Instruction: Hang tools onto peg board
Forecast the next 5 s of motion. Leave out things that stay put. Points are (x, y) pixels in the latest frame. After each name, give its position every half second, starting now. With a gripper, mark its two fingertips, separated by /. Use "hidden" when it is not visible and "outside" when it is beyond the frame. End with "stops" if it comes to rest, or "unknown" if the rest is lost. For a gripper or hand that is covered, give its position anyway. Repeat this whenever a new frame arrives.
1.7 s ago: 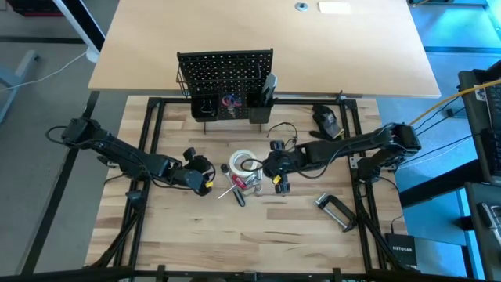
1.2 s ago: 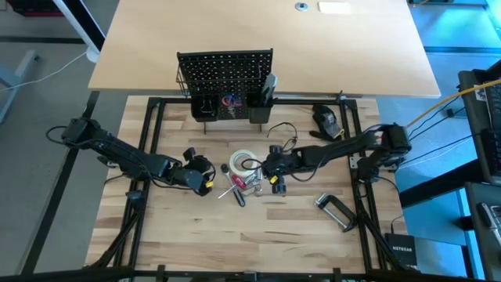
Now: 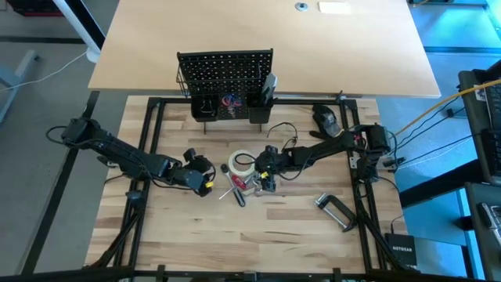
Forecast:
long chrome socket: (259, 174) (259, 174) (257, 169) (243, 154) (225, 139) (216, 126) (212, 115) (209, 108) stops
robot's right gripper: (258, 180)/(259, 164) (258, 179)/(259, 167) (257, 175)/(258, 162) (241, 160)/(242, 145) (223, 143)/(226, 126) (204, 122)/(211, 107) (205, 113)/(213, 99) (204, 113)/(212, 99) (203, 114)/(214, 98) (217, 148)/(221, 128) (261, 173)/(263, 153)

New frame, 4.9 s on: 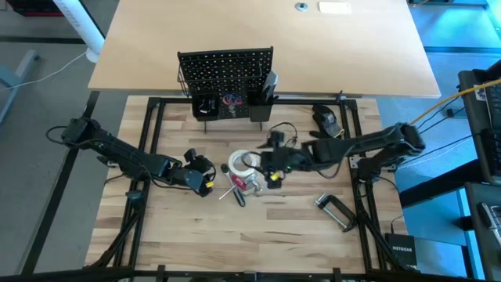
chrome socket: (248, 192) (248, 192) (248, 192) (248, 192) (248, 192) (248, 192) (247, 193) (244, 198) (246, 204) (245, 204) (241, 202)
robot's left gripper: (213, 167)/(216, 173) (213, 166)/(216, 172) (213, 166)/(216, 172) (213, 166)/(216, 171) (213, 164)/(216, 169) (213, 164)/(216, 169) (217, 166)/(220, 172) (230, 186)/(229, 194) (240, 196)/(239, 203) stops
robot's right gripper: (256, 169)/(257, 149) (266, 187)/(266, 169) (263, 195)/(261, 178) (256, 199)/(253, 185) (251, 197)/(249, 186) (250, 196)/(249, 190) (251, 192)/(250, 186) (248, 201)/(246, 195) (247, 206)/(245, 200) (248, 207)/(246, 202) (243, 205)/(241, 199)

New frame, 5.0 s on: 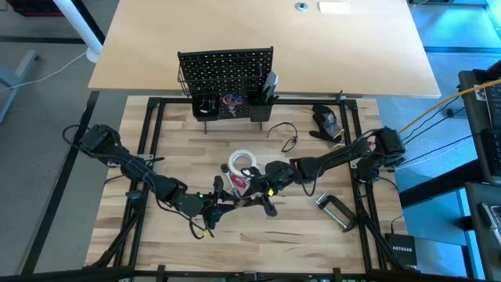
chrome socket: (241, 202) (243, 196) (246, 190) (232, 159) (218, 127) (207, 103) hidden hidden hidden hidden hidden
robot's left gripper: (240, 199)/(238, 206) (240, 202)/(239, 205) (235, 195)/(235, 197) (212, 143)/(213, 144) (206, 112)/(207, 114) (201, 105)/(207, 112) (213, 135)/(220, 145) (224, 177)/(226, 188) stops
robot's right gripper: (243, 205)/(241, 199) (242, 206)/(240, 199) (260, 201)/(256, 190) (276, 209)/(273, 196) (276, 206)/(274, 193) (276, 206)/(274, 193) (273, 202)/(273, 189) (268, 193)/(269, 182) (259, 193)/(260, 182) (264, 189)/(266, 178) (265, 189)/(267, 179)

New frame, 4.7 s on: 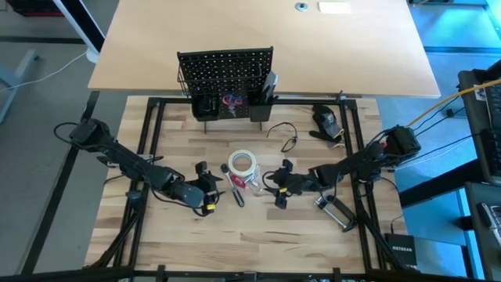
short chrome socket: (255, 184) (255, 184) hidden hidden hidden hidden (261, 177) (252, 168) (240, 152) (221, 128) (207, 110)
robot's right gripper: (264, 189)/(267, 179) (264, 193)/(266, 183) (251, 190)/(254, 180) (253, 184)/(256, 174) (261, 184)/(262, 173) (264, 185)/(264, 179) (264, 179)/(264, 176) (258, 176)/(259, 173) (241, 153)/(242, 150) (216, 129)/(218, 126) (209, 111)/(211, 108)

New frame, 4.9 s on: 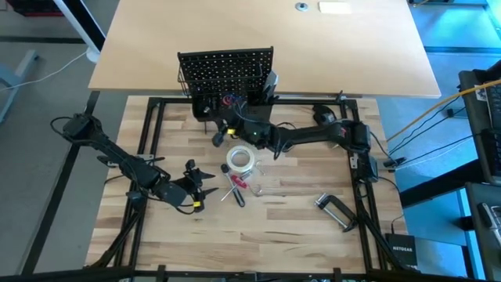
robot's right gripper: (208, 112)/(211, 109) (209, 109)/(215, 103) (211, 133)/(216, 122) (248, 181)/(248, 168) (254, 198)/(254, 186) (258, 195)/(259, 184) (257, 196)/(257, 185) (256, 189)/(256, 178) (257, 183)/(257, 173) (252, 179)/(252, 170) (246, 180)/(246, 170)

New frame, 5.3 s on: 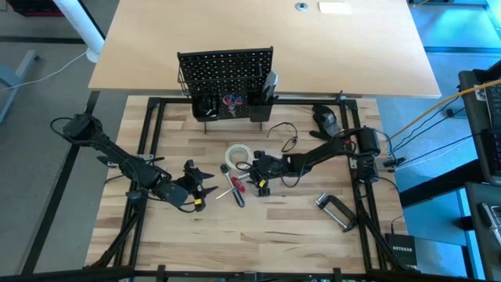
slim chrome socket: (243, 176) (243, 177) (242, 173) (241, 170) (235, 159) (221, 135) (208, 111) (211, 103) stops
robot's right gripper: (247, 181)/(246, 172) (246, 180)/(246, 173) (247, 173)/(247, 170) (247, 171)/(247, 168) (242, 164)/(243, 160) (225, 141)/(227, 137) (214, 113)/(216, 110) (214, 109)/(218, 104) (219, 129)/(223, 119) (253, 167)/(256, 157) (270, 177)/(274, 168)

